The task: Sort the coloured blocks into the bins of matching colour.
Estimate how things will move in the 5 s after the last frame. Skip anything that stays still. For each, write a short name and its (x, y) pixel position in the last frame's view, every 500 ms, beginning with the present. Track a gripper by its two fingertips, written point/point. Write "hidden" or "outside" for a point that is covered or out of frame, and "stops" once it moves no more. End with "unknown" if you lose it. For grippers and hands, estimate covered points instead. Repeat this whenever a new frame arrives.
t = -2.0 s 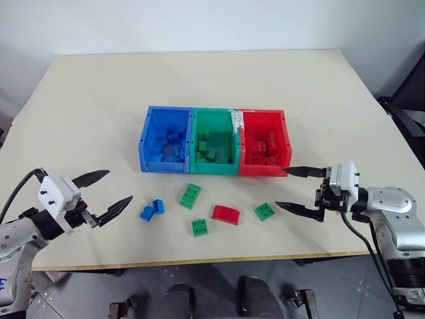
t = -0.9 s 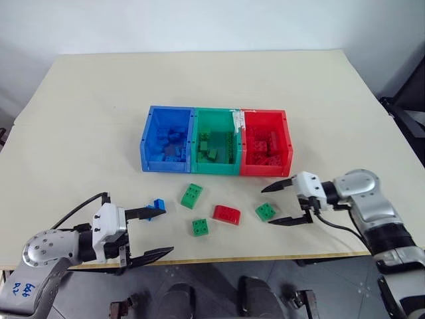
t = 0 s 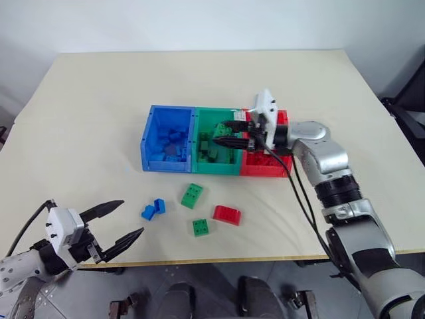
square green block: (222, 132) (220, 159) (216, 159) (216, 159) (218, 159) (219, 159) (216, 159) (213, 159) (212, 159) stops
rounded red block: (226, 215) (228, 216) (226, 215) (226, 212) (228, 206) (244, 173) (265, 134) (255, 137) stops
square green block: (201, 227) (202, 229) (200, 228) (200, 227) (202, 227) (202, 227) (200, 227) (197, 227) (198, 227) (197, 226) (197, 178)
left gripper: (124, 201)/(144, 228) (132, 195)/(152, 223) (169, 192)/(180, 225) (170, 198)/(180, 232) (164, 204)/(175, 239) (161, 198)/(175, 232) (165, 187)/(181, 217) (170, 193)/(181, 226) (138, 212)/(151, 243) (134, 215)/(149, 246) (135, 201)/(153, 229)
right gripper: (220, 123)/(212, 140) (236, 125)/(228, 154) (281, 175)/(276, 207) (268, 189)/(265, 217) (251, 195)/(248, 214) (256, 171)/(250, 183) (281, 133)/(270, 149) (296, 171)/(293, 200) (230, 199)/(235, 233) (199, 212)/(202, 234) (203, 172)/(200, 188)

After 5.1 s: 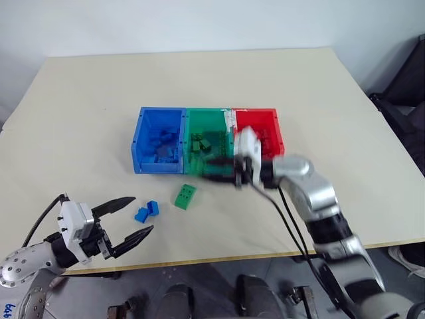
square green block: (209, 159) (209, 159) (213, 159) (217, 159) (217, 159) (219, 159) (223, 158) (221, 158) (215, 158) stops
rounded red block: (251, 138) hidden (255, 138) (260, 138) (260, 138) (262, 138) (266, 139) (264, 139) (257, 138) stops
square green block: (197, 166) (207, 135) (212, 134) (216, 134) (216, 134) (218, 134) hidden hidden (213, 133) stops
long green block: (185, 197) (184, 197) (188, 197) (192, 196) (192, 194) (193, 191) (206, 161) (217, 142) (219, 142) stops
small blue block: (141, 215) (141, 216) (145, 214) (149, 213) hidden hidden (155, 208) (153, 209) (148, 212) stops
small blue block: (153, 208) (152, 209) (156, 208) (160, 207) hidden hidden (167, 202) (164, 203) (158, 206) stops
left gripper: (135, 198)/(154, 225) (132, 191)/(152, 216) (106, 193)/(129, 214) (156, 176)/(176, 196) (180, 185)/(202, 200) (183, 188)/(197, 199) (195, 162)/(204, 173) (179, 147)/(190, 165) (139, 152)/(156, 178) (124, 181)/(139, 208) (156, 191)/(162, 217)
right gripper: (205, 161)/(201, 176) (217, 108)/(202, 132) (260, 165)/(259, 198) (284, 186)/(284, 222) (276, 185)/(273, 223) (275, 188)/(271, 225) (285, 184)/(275, 218) (283, 176)/(271, 210) (269, 169)/(259, 204) (258, 179)/(256, 214) (258, 189)/(259, 225)

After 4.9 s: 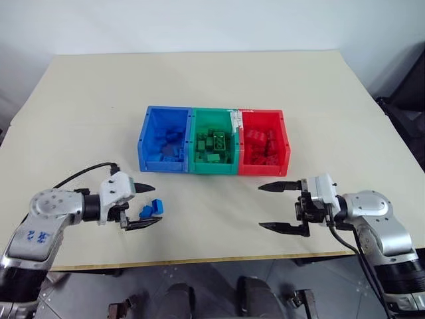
small blue block: (147, 212) (151, 207) (153, 185) (157, 148) (164, 132) (167, 136) stops
small blue block: (157, 206) (161, 205) (173, 200) (174, 200) (172, 200) (170, 200) (173, 200) (175, 195) (173, 177) (170, 159) (173, 148)
left gripper: (155, 189)/(162, 218) (159, 198)/(163, 213) (161, 175)/(166, 189) (166, 134)/(176, 146) (145, 124)/(162, 140) (121, 152)/(139, 176) (156, 176)/(165, 200) (173, 189)/(178, 208) (153, 176)/(164, 196) (132, 163)/(149, 184) (108, 167)/(129, 191)
right gripper: (258, 188)/(259, 224) (259, 191)/(258, 227) (272, 187)/(266, 221) (285, 175)/(271, 204) (286, 166)/(268, 195) (275, 174)/(262, 206) (274, 186)/(266, 220) (273, 192)/(268, 227) (275, 184)/(267, 218) (277, 176)/(267, 209) (280, 171)/(270, 203)

